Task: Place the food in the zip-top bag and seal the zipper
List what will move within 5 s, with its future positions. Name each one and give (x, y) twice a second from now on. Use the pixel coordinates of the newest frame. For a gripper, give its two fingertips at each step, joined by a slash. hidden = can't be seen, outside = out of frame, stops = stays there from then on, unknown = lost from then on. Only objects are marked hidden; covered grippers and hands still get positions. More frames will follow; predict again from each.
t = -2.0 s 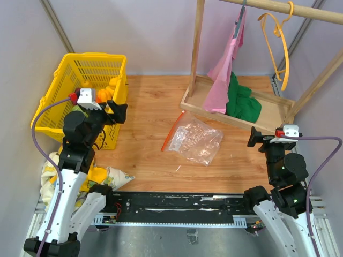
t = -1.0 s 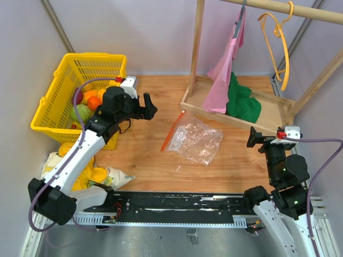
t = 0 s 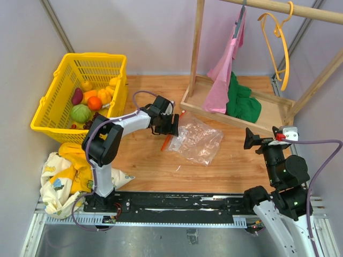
clear zip-top bag with orange zipper: (193, 138) (193, 138) (195, 137) (189, 127) (181, 113) (188, 118) (191, 120) (192, 122) (189, 122) (185, 122) (184, 124)
robot's left gripper: (167, 134)/(178, 135) (172, 135)/(175, 136) (175, 132)/(175, 132) (173, 123)/(173, 123) (171, 113)/(171, 113) (179, 122)/(179, 122) (184, 127)/(184, 127) (185, 128)/(187, 129) (181, 125)/(190, 130) (178, 123)/(186, 125) (180, 126)/(182, 127)
robot's right gripper: (247, 127)/(271, 125) (240, 127)/(263, 124) (222, 128)/(241, 123) (210, 122)/(226, 118) (191, 110)/(204, 109) (188, 110)/(198, 112) (188, 110)/(195, 112) (190, 113)/(191, 113) (191, 113)/(191, 113) (190, 115)/(190, 115) (188, 116)/(188, 116)

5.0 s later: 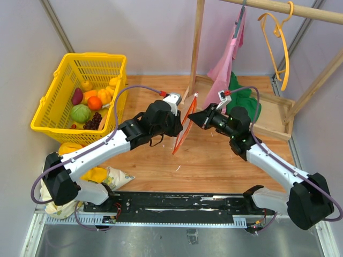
robot's left gripper: (180, 126)/(182, 127) (184, 129)/(184, 129) (180, 127)/(180, 127) (182, 123)/(182, 123) (180, 122)/(180, 122) (180, 122)/(180, 122) (178, 121)/(178, 121) (180, 122)/(180, 122) (179, 122)/(179, 122) (178, 120)/(178, 120) (176, 120)/(176, 120)
robot's right gripper: (188, 116)/(188, 116) (187, 117)/(187, 117) (186, 117)/(193, 115) (187, 119)/(195, 118) (187, 117)/(197, 114) (184, 118)/(194, 116) (186, 118)/(197, 117) (181, 117)/(194, 115) (184, 116)/(195, 115) (186, 117)/(197, 116) (178, 120)/(192, 117)

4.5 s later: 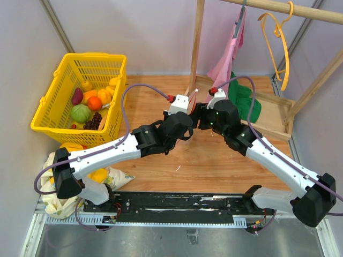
clear zip-top bag with orange zipper: (186, 119) (184, 118) (182, 117) (182, 117) (182, 118) (181, 121) (180, 124) (181, 122) (186, 123) stops
robot's left gripper: (178, 120)/(178, 120) (176, 120)/(176, 120) (173, 117)/(173, 117) (174, 120)/(174, 120) (168, 118)/(175, 118) (169, 115)/(177, 116) (164, 115)/(164, 115) (158, 116)/(158, 116) (169, 120)/(169, 120) (167, 118)/(176, 119) (149, 109)/(167, 109)
robot's right gripper: (186, 118)/(197, 116) (178, 120)/(192, 117) (186, 118)/(198, 115) (183, 118)/(190, 117) (185, 116)/(185, 116) (180, 120)/(180, 120) (187, 121)/(187, 121) (198, 115)/(198, 115) (199, 114)/(199, 114) (193, 117)/(193, 117) (191, 117)/(192, 117)

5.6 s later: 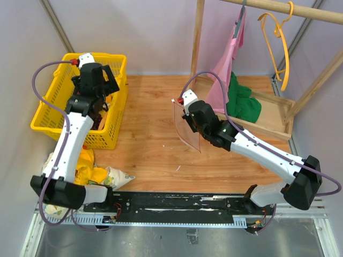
clear zip-top bag with orange zipper: (186, 126) (188, 126) (187, 127) (187, 128) (187, 128) (189, 127) (190, 126) (187, 125) (183, 125) (180, 128) (179, 129)
green cabbage: hidden (80, 114) (81, 114) (82, 114) (83, 114) (82, 103) (91, 93) (111, 89) (138, 95) (155, 116) (160, 124)
round orange fruit: hidden (94, 103) (94, 103) (94, 104) (94, 105) (92, 106) (89, 108) hidden hidden (89, 109) (89, 109)
robot's left gripper: (91, 91)/(111, 83) (79, 104)/(96, 95) (70, 116)/(84, 105) (74, 119)/(87, 108) (79, 117)/(86, 111) (77, 107)/(84, 101) (86, 96)/(94, 91) (98, 87)/(106, 83) (136, 97)/(143, 97) (151, 120)/(157, 120) (155, 129)/(162, 128)
robot's right gripper: (191, 118)/(192, 117) (191, 118)/(192, 117) (190, 119)/(190, 119) (189, 120)/(189, 120) (189, 120)/(189, 120) (190, 120)/(190, 120) (190, 119)/(190, 119) (189, 117)/(190, 117) (184, 117)/(185, 117) (175, 122)/(175, 122) (173, 122)/(173, 122)

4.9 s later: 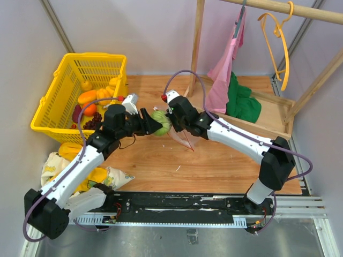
clear zip-top bag with orange zipper: (178, 128) (181, 130) (183, 132) (183, 134) (183, 133) (182, 133) (181, 131) (180, 130) (181, 130) (179, 134) (179, 134)
green cabbage: (160, 123) (160, 125) (160, 127) (161, 129) (162, 129) (161, 128) (161, 128) (163, 128) (167, 130) (175, 137) (180, 138)
robot's left gripper: (155, 126)/(161, 125) (152, 130)/(161, 128) (155, 130)/(163, 129) (155, 132)/(165, 130) (154, 132)/(165, 130) (152, 131)/(164, 130) (154, 130)/(165, 129) (154, 130)/(167, 129) (159, 132)/(166, 132) (156, 131)/(169, 131) (148, 139)/(162, 138)
robot's right gripper: (174, 123)/(174, 123) (170, 121)/(171, 120) (167, 124)/(167, 124) (168, 125)/(168, 125) (168, 124)/(169, 124) (167, 124)/(167, 124) (167, 122)/(167, 122) (169, 122)/(170, 122) stops

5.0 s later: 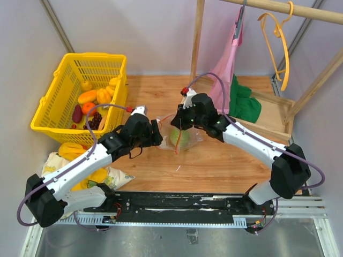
clear zip-top bag with orange zipper: (179, 134) (179, 132) (178, 129) (176, 125) (175, 121) (182, 121) (189, 121) stops
green cabbage: (180, 138) (183, 138) (183, 138) (175, 136) (169, 135) (181, 132) (193, 128) stops
robot's left gripper: (148, 139)/(162, 138) (154, 144)/(163, 142) (160, 133)/(160, 133) (159, 115)/(159, 115) (159, 118)/(159, 118) (164, 114)/(164, 114) (164, 116)/(169, 116) (138, 97)/(155, 96) (90, 94)/(108, 84) (80, 105)/(95, 94) (80, 115)/(94, 105)
robot's right gripper: (171, 123)/(171, 123) (171, 123)/(172, 122) (177, 122)/(177, 122) (188, 114)/(188, 114) (194, 114)/(194, 113) (201, 104)/(201, 104) (200, 107)/(201, 106) (200, 107)/(201, 107) (200, 107)/(200, 107) stops

